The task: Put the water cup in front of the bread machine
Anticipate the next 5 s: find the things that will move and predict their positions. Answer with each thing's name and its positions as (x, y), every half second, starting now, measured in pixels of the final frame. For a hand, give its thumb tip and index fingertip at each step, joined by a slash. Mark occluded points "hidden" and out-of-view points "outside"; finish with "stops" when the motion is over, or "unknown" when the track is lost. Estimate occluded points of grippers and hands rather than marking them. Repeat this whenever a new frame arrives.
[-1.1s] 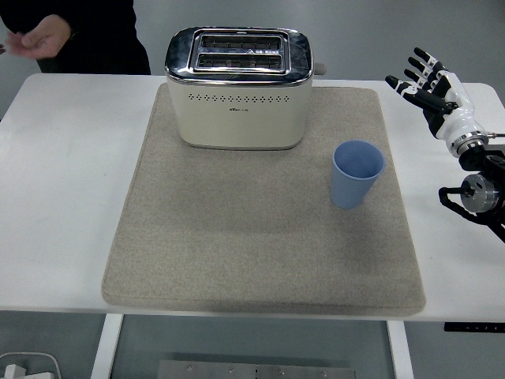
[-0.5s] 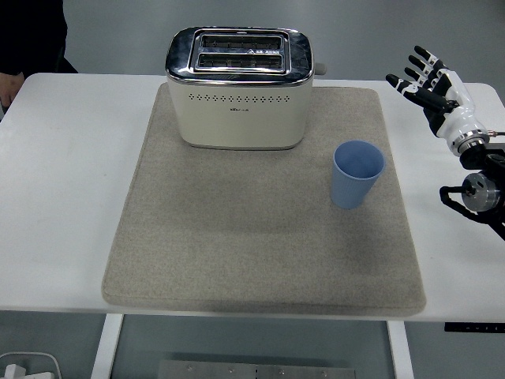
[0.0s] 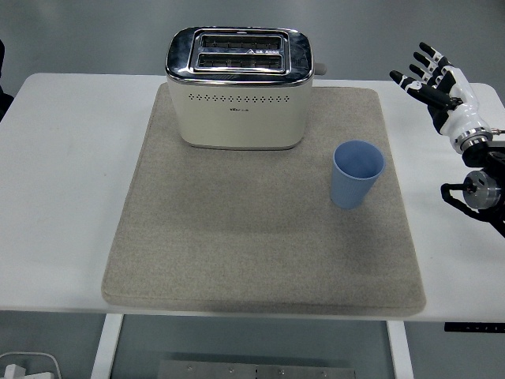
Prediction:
blue plastic cup: (356, 173) (356, 173) (356, 173) (356, 173) (356, 173) (356, 173) (355, 173) (348, 172) (337, 166) (336, 156) (297, 149)
right robot hand: (391, 73)/(420, 43) (404, 40)/(440, 1) (414, 80)/(444, 34) (432, 151)/(450, 96) (409, 201)/(416, 142) (377, 201)/(382, 141) (354, 196)/(357, 137) (338, 196)/(342, 140) (331, 190)/(346, 139) (328, 177)/(347, 128) (290, 171)/(310, 119)

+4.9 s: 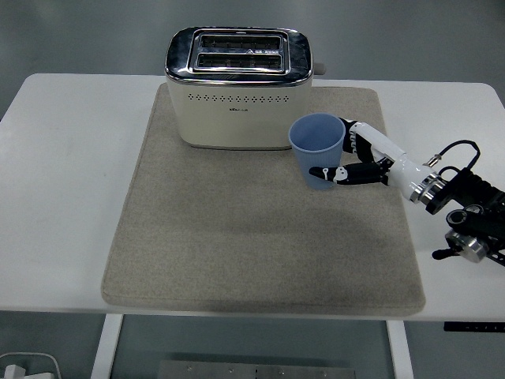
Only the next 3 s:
blue plastic cup: (317, 149) (240, 150) (215, 152) (231, 155) (234, 159) (238, 158) (238, 159)
right robot hand: (309, 171)/(330, 119) (232, 171)/(254, 120) (206, 172)/(229, 123) (221, 172)/(241, 125) (220, 177)/(229, 124) (236, 171)/(241, 118) (302, 171)/(307, 120)

